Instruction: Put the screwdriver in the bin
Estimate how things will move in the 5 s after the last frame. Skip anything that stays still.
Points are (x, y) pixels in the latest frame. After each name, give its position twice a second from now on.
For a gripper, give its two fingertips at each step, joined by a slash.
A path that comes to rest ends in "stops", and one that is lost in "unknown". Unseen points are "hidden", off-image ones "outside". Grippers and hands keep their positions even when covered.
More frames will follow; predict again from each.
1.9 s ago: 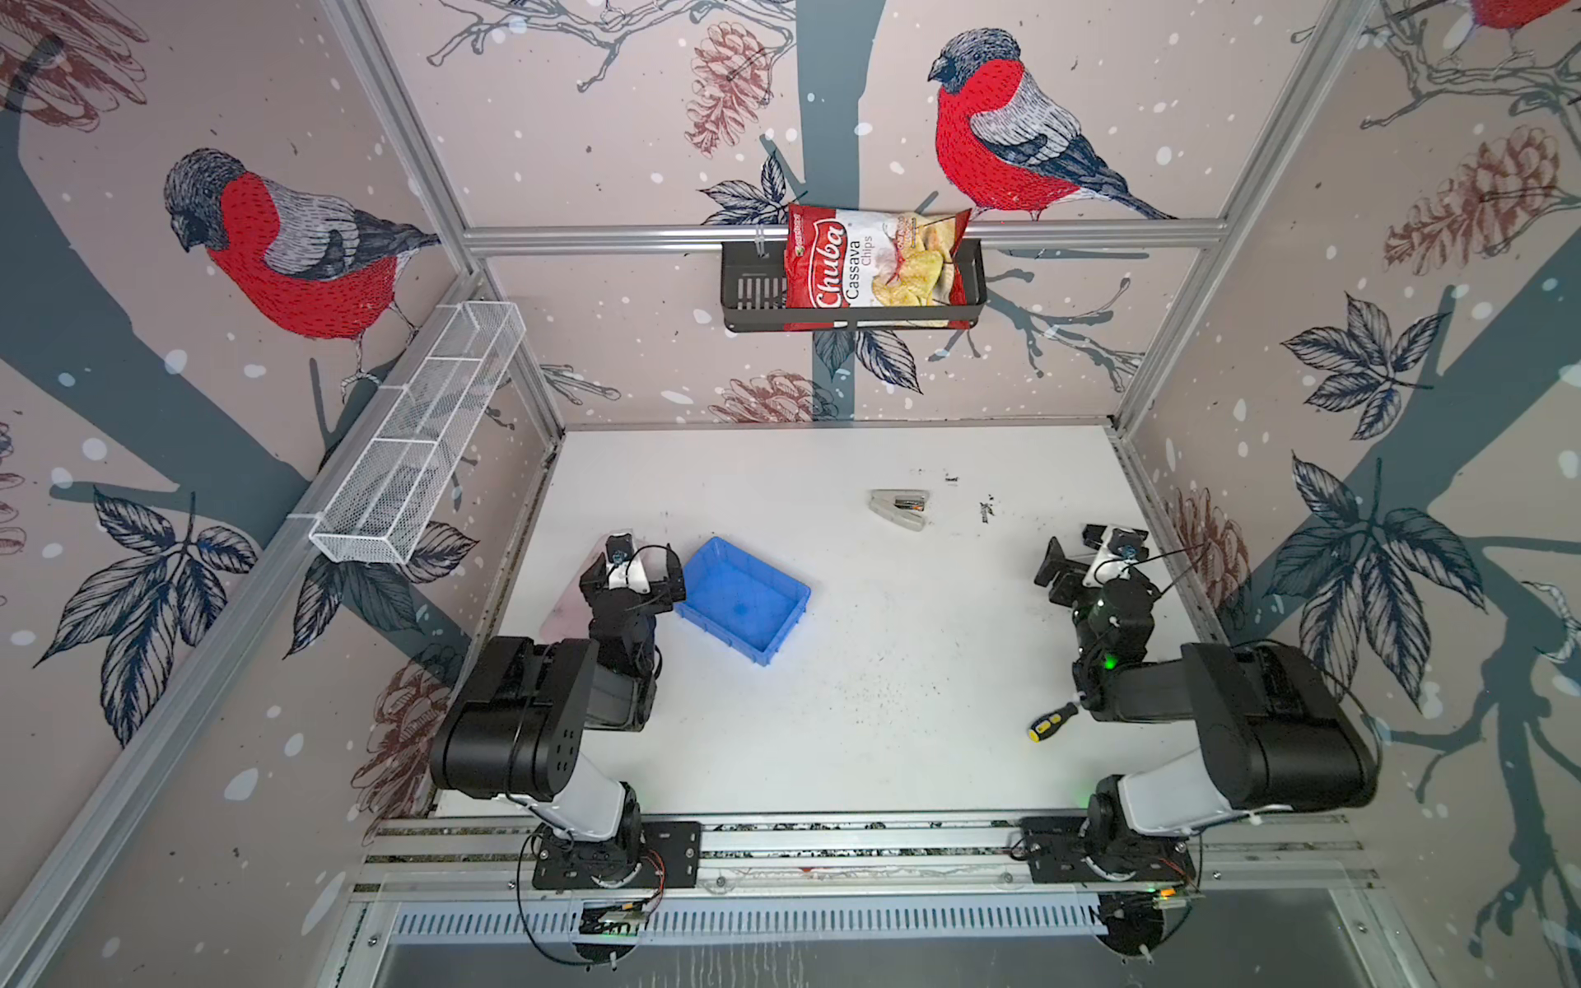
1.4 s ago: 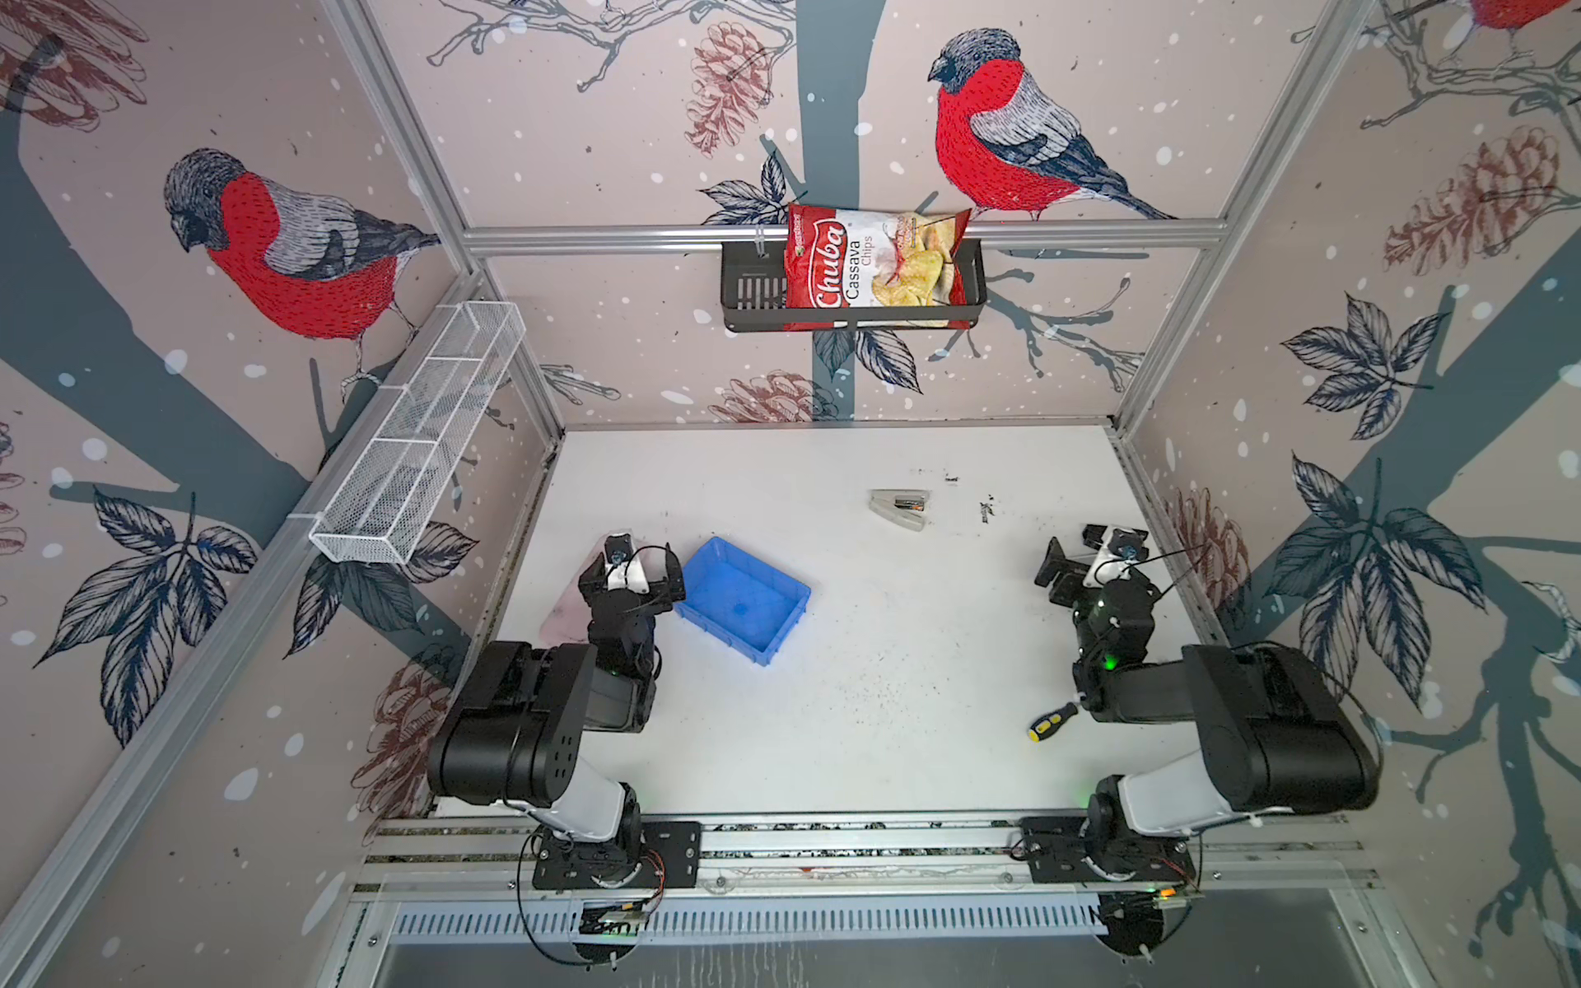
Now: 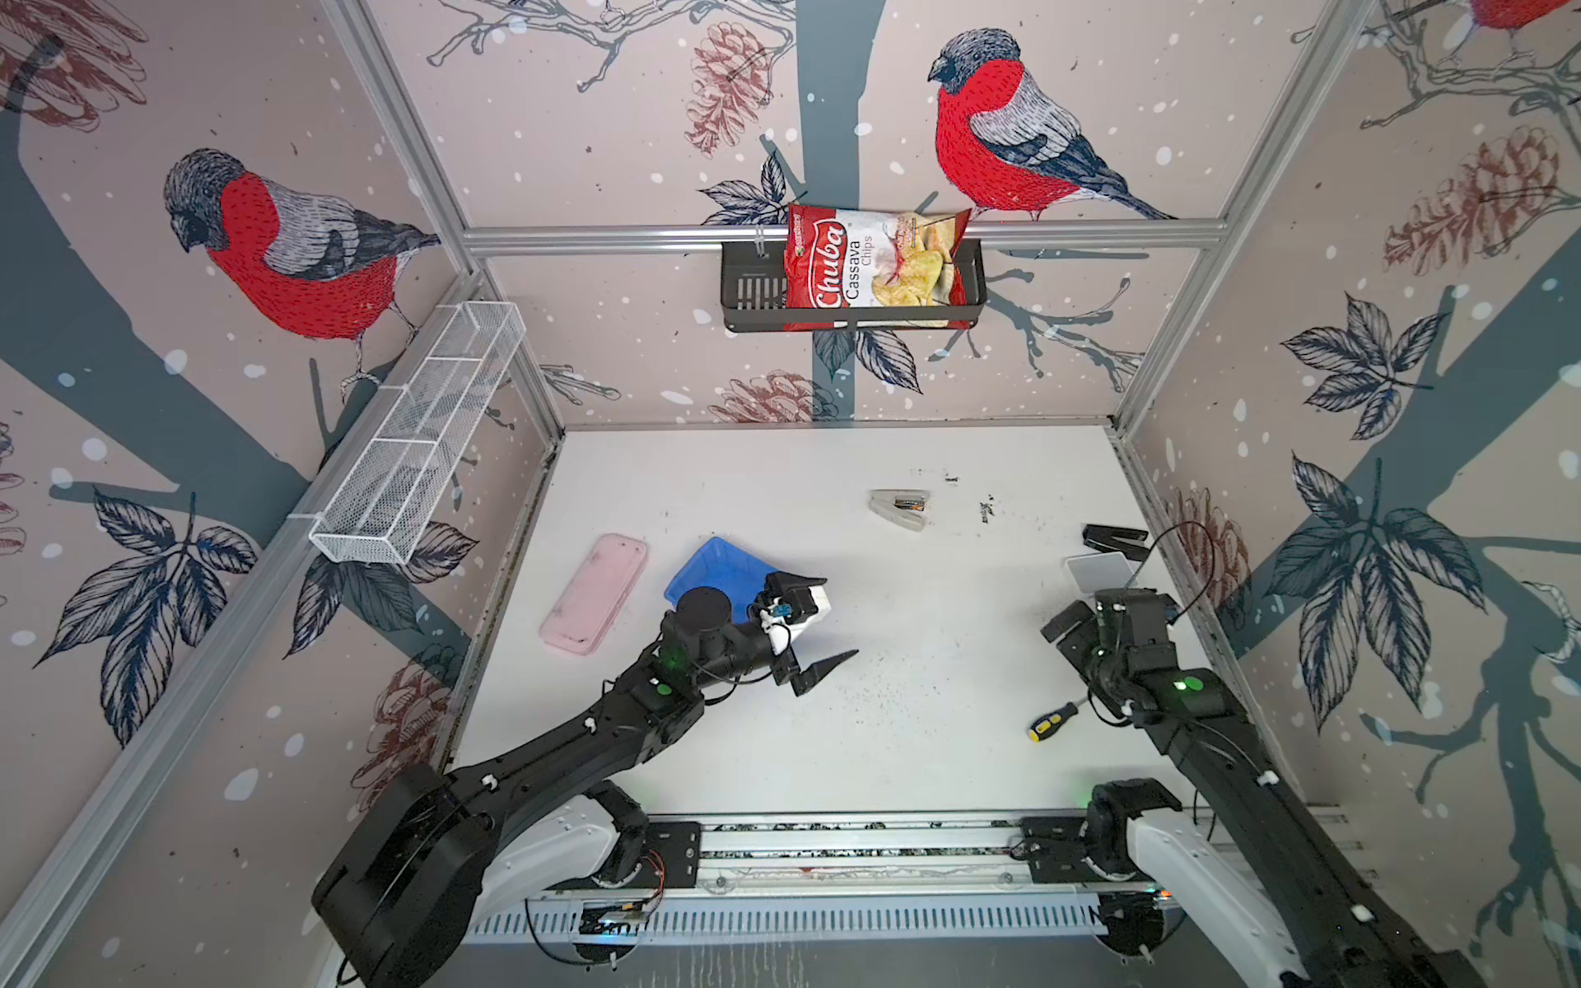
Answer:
black and yellow screwdriver: (1062, 716) (1062, 716) (1055, 714) (1045, 709) (1031, 676) (996, 639) (930, 593) (864, 547) (828, 527) (816, 531) (808, 528)
left gripper: (825, 580)/(857, 652) (850, 608)/(870, 682) (847, 615)/(865, 692) (845, 617)/(865, 689) (843, 599)/(871, 671) (842, 582)/(874, 646) (842, 568)/(872, 613) (842, 554)/(870, 579) (839, 548)/(868, 564) (833, 548)/(862, 568) (825, 546)/(856, 564)
right gripper: (1045, 630)/(1087, 610) (1057, 679)/(1082, 719) (1057, 684)/(1075, 711) (1052, 682)/(1070, 704) (1037, 654)/(1053, 673) (1000, 620)/(1014, 638) (930, 577)/(942, 595) (860, 534)/(871, 553) (822, 515)/(832, 534) (809, 518)/(817, 536) (808, 512)/(815, 535)

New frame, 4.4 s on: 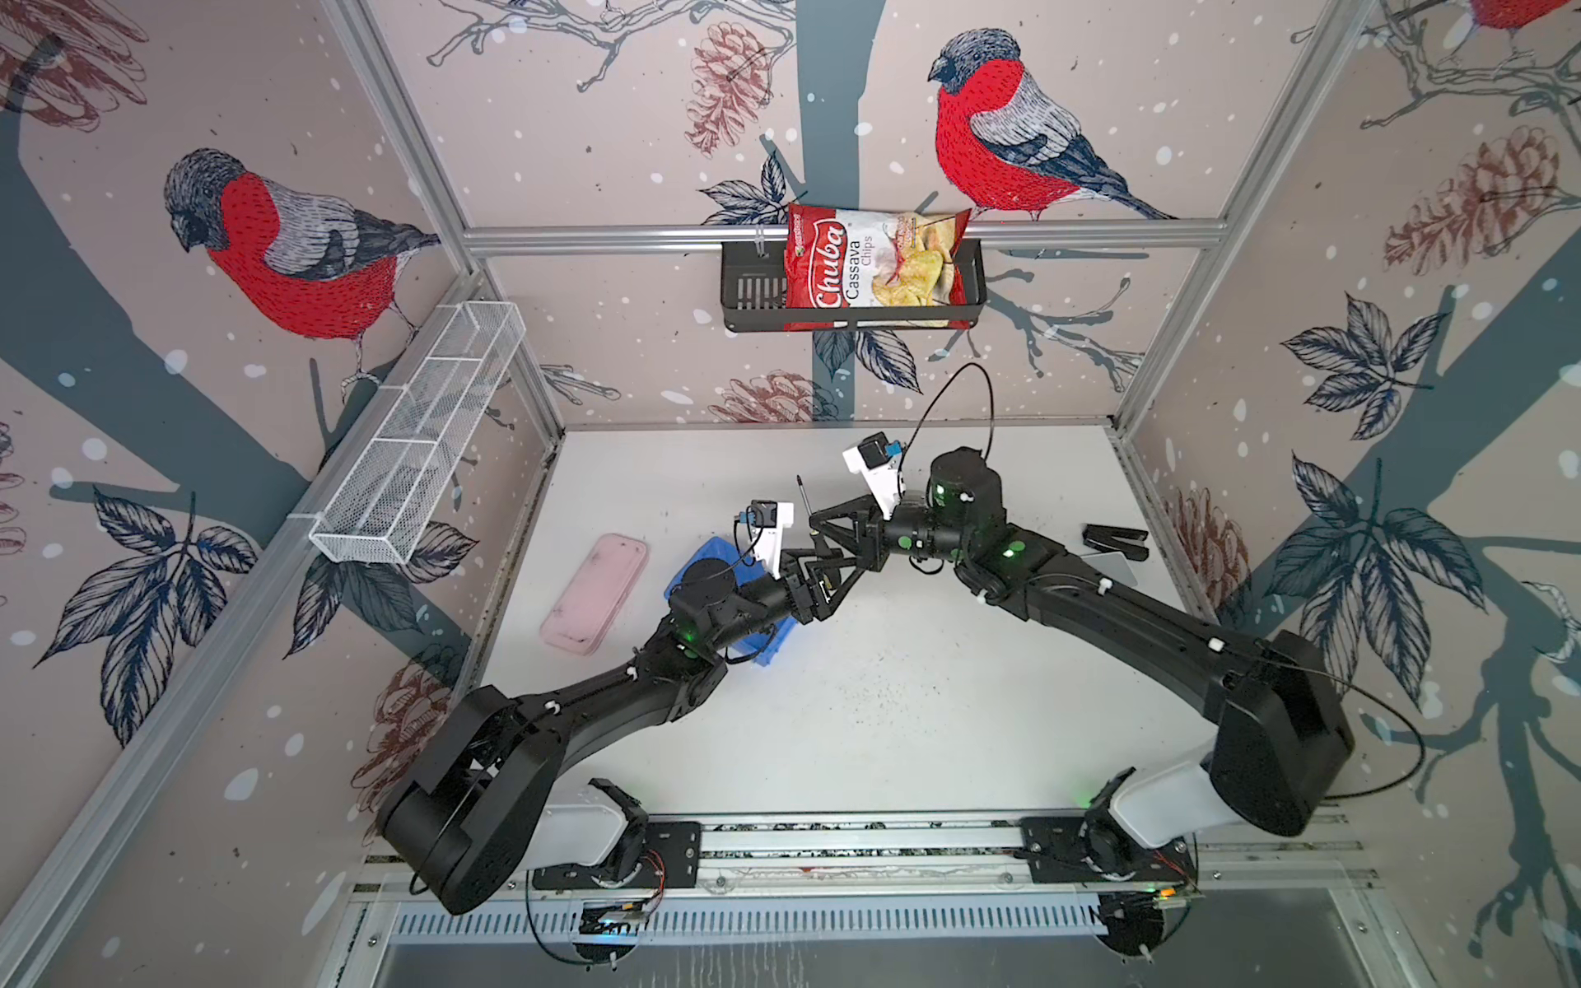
black and yellow screwdriver: (818, 531) (810, 529) (801, 525) (792, 522) (758, 545) hidden hidden hidden (758, 593) stops
left gripper: (835, 548)/(862, 568) (827, 546)/(860, 566) (817, 545)/(843, 559) (807, 544)/(827, 553) (764, 549)/(781, 555) (749, 571)/(766, 583) (752, 584)/(767, 599) (759, 588)/(774, 610) (759, 564)/(778, 588) (731, 539)/(760, 550) (681, 529)/(728, 523)
right gripper: (810, 519)/(818, 536) (805, 514)/(815, 536) (820, 503)/(813, 533) (834, 493)/(811, 530) (844, 506)/(812, 555) (841, 525)/(811, 583) (843, 543)/(814, 601) (846, 549)/(815, 606) (856, 539)/(823, 595) (903, 522)/(909, 550) (979, 508)/(1043, 498)

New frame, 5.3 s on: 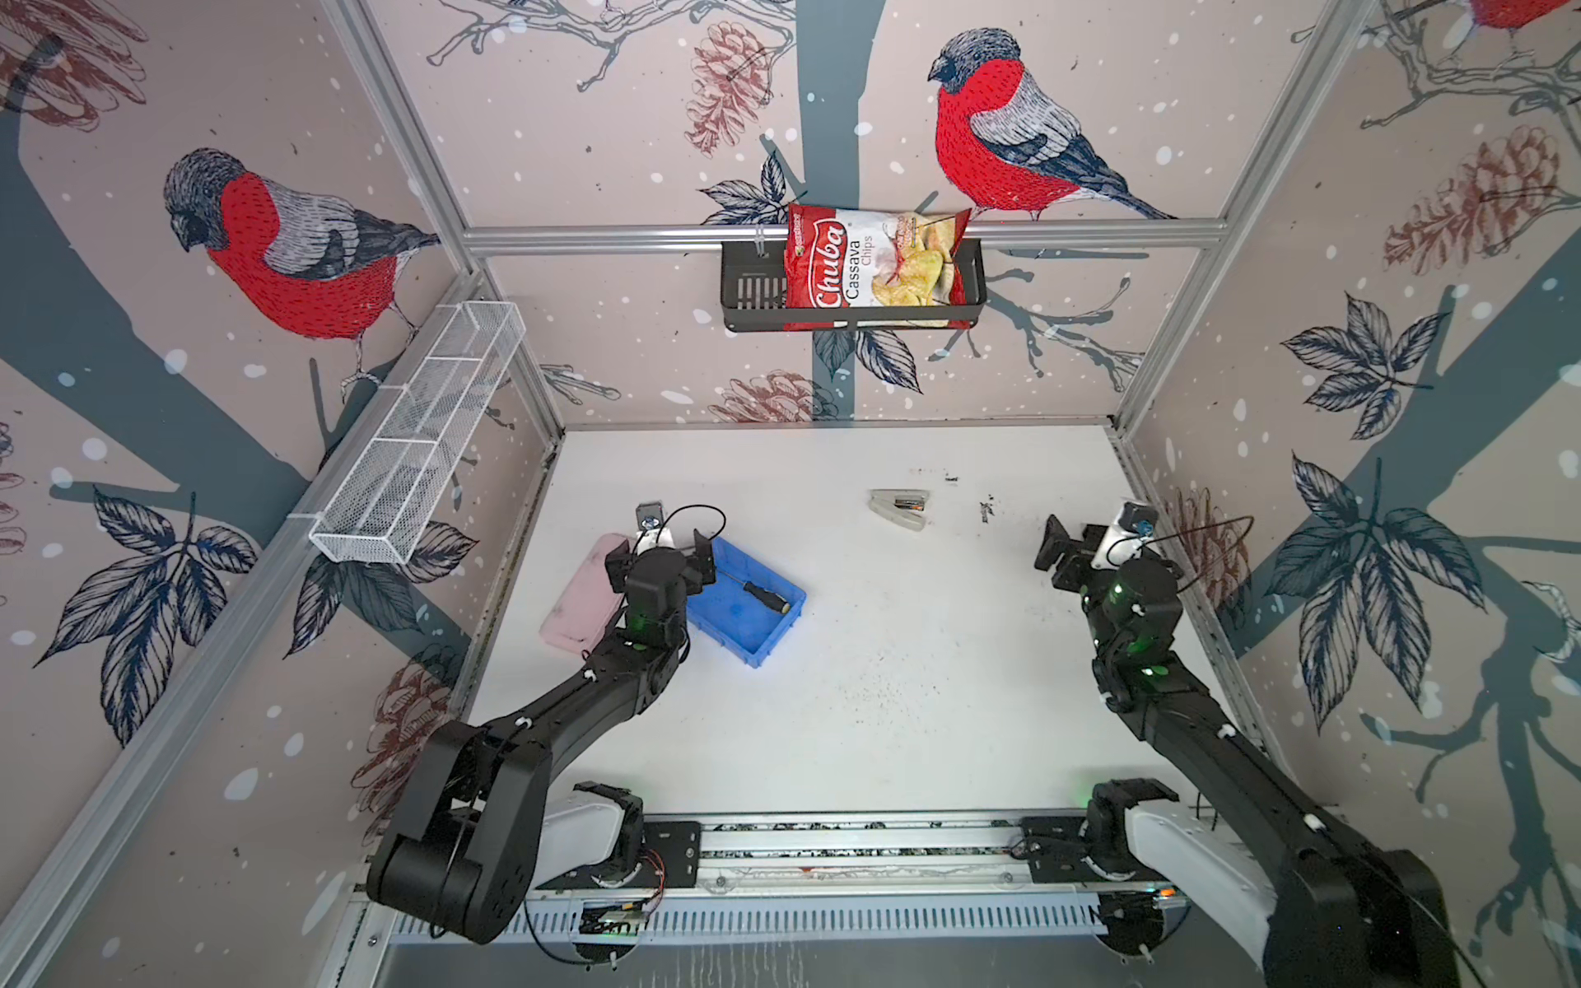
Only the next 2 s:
left gripper: (622, 541)/(701, 531) (609, 564)/(687, 561) (596, 558)/(668, 553) stops
right gripper: (1050, 516)/(1114, 519) (1068, 555)/(1129, 549) (1058, 548)/(1117, 541) stops

